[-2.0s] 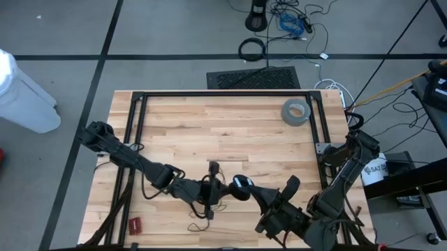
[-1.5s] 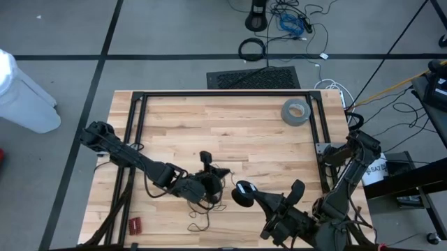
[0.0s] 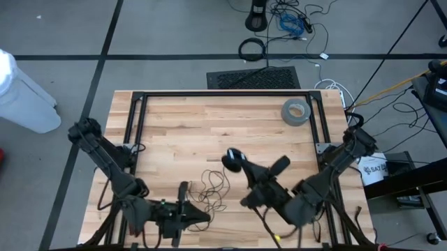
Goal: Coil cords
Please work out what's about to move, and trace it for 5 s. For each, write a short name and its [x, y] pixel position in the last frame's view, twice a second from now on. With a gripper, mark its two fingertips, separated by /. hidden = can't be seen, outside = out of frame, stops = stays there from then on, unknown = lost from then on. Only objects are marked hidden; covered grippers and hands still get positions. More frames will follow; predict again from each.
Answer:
black round-based device with white labels: [233, 160] [226, 139] [230, 124] [237, 116] [244, 110] [253, 117] [261, 124] [259, 144] [244, 172] [238, 184] [238, 185]
thin black cord: [208, 195] [210, 192] [212, 189] [214, 185] [217, 183] [218, 184] [220, 185] [219, 188] [216, 193] stops
robot's left gripper: [211, 218]/[211, 218] [219, 228]/[219, 228] [228, 202]/[227, 206] [221, 202]/[221, 207] [215, 178]/[216, 183] [205, 186]/[206, 192] [203, 190]/[204, 195] [205, 186]/[206, 191] [210, 208]/[210, 214] [214, 210]/[213, 218] [215, 200]/[215, 207]
robot's right gripper: [242, 160]/[242, 160] [234, 136]/[234, 136] [238, 121]/[238, 121] [251, 112]/[251, 112] [256, 108]/[256, 108] [276, 89]/[276, 89] [286, 99]/[286, 99] [265, 142]/[265, 142] [247, 177]/[247, 177] [244, 179]/[244, 179] [244, 181]/[244, 181]

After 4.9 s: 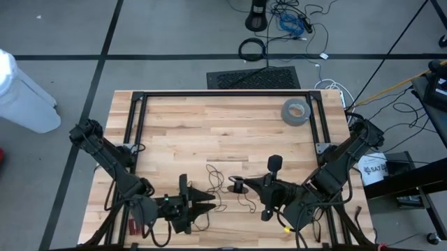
robot's left gripper: [215, 199]/[215, 206] [217, 206]/[217, 215] [221, 188]/[222, 212] [222, 186]/[222, 209] [229, 185]/[228, 206] [230, 184]/[230, 202] [233, 186]/[232, 206] [236, 185]/[236, 203] [236, 187]/[237, 196] [235, 191]/[235, 196] [234, 189]/[234, 201]

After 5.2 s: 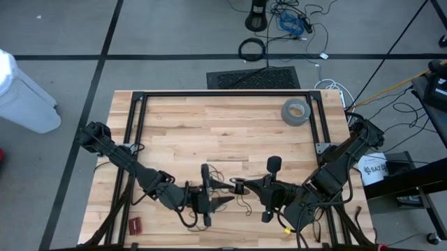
black round-based device with white labels: [239, 187] [239, 187] [239, 187] [238, 186] [235, 183] [227, 185] [216, 187] [207, 180] [203, 179] [201, 182] [201, 182]
robot's left gripper: [234, 188]/[234, 198] [234, 191]/[234, 195] [234, 191]/[234, 192] [234, 190]/[234, 191] [231, 188]/[231, 189] [222, 190]/[222, 191] [210, 194]/[211, 194] [202, 183]/[203, 184] [198, 187]/[199, 188] stops
robot's right gripper: [244, 182]/[244, 182] [244, 182]/[244, 182] [244, 182]/[244, 182] [244, 183]/[244, 180] [246, 186]/[247, 182] [248, 200]/[248, 195] [239, 201]/[239, 196] [225, 209]/[224, 199] [221, 206]/[219, 197] [220, 213]/[217, 203] [217, 208]/[215, 202]

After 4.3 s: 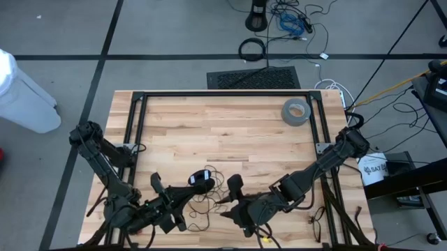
black round-based device with white labels: [201, 182] [201, 182] [201, 182] [201, 182] [201, 182] [201, 182] [203, 202] [205, 221] [209, 236] [210, 248] [205, 250]
robot's left gripper: [198, 188]/[198, 189] [198, 188]/[198, 189] [198, 189]/[198, 189] [198, 189]/[198, 189] [198, 189]/[198, 189] [198, 189]/[198, 189] [199, 206]/[199, 207] [199, 227]/[199, 227] outside outside outside
robot's right gripper: [220, 213]/[217, 203] [219, 211]/[217, 203] [217, 208]/[215, 202] [220, 211]/[218, 201] [216, 208]/[214, 198] [215, 203]/[215, 201] [224, 195]/[224, 195] [236, 193]/[236, 193] [236, 190]/[236, 190] [231, 190]/[231, 190] [226, 194]/[226, 194]

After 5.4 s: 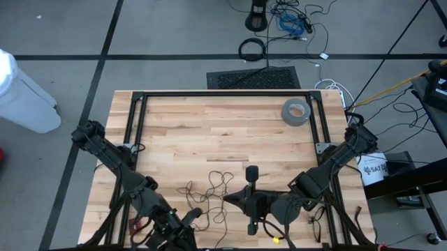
black round-based device with white labels: hidden hidden [219, 248] [224, 245] [224, 244] [230, 236] [234, 214] [225, 212] [215, 211] [210, 214] [205, 217]
robot's left gripper: outside outside outside [217, 245]/[217, 246] [215, 245]/[215, 245] [221, 234]/[221, 234] [226, 215]/[226, 215] [219, 211]/[219, 211] [206, 213]/[206, 213] [199, 220]/[199, 220] [199, 221]/[199, 221]
robot's right gripper: [223, 197]/[223, 197] [220, 195]/[220, 195] [219, 201]/[219, 201] [223, 201]/[223, 201] [225, 202]/[225, 202] [230, 213]/[230, 213] [233, 218]/[233, 218] [239, 221]/[239, 221] [238, 220]/[238, 220] [232, 213]/[232, 213] [223, 204]/[223, 203]

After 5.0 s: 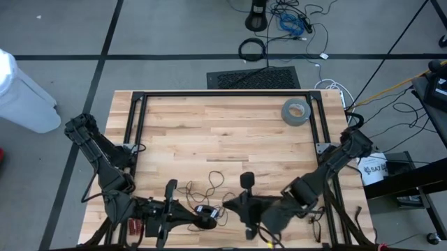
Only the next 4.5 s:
black round-based device with white labels: [205, 217] [205, 217] [207, 212] [207, 213] [206, 213] [206, 214] [201, 229] [198, 245] [203, 243] [207, 238]
robot's left gripper: [199, 221]/[199, 221] [199, 220]/[199, 220] [200, 216]/[200, 216] [199, 216]/[199, 216] [199, 217]/[199, 217] [199, 217]/[199, 217] [191, 242]/[191, 242] [190, 248]/[190, 248] [194, 246]/[194, 247] [201, 236]/[201, 236]
robot's right gripper: [223, 204]/[223, 203] [226, 200]/[226, 197] [229, 214]/[229, 211] [232, 221]/[231, 213] [217, 224]/[215, 213] [216, 220]/[215, 217] [215, 211]/[215, 211] [213, 203]/[213, 203] [208, 213]/[208, 213] [212, 222]/[212, 222]

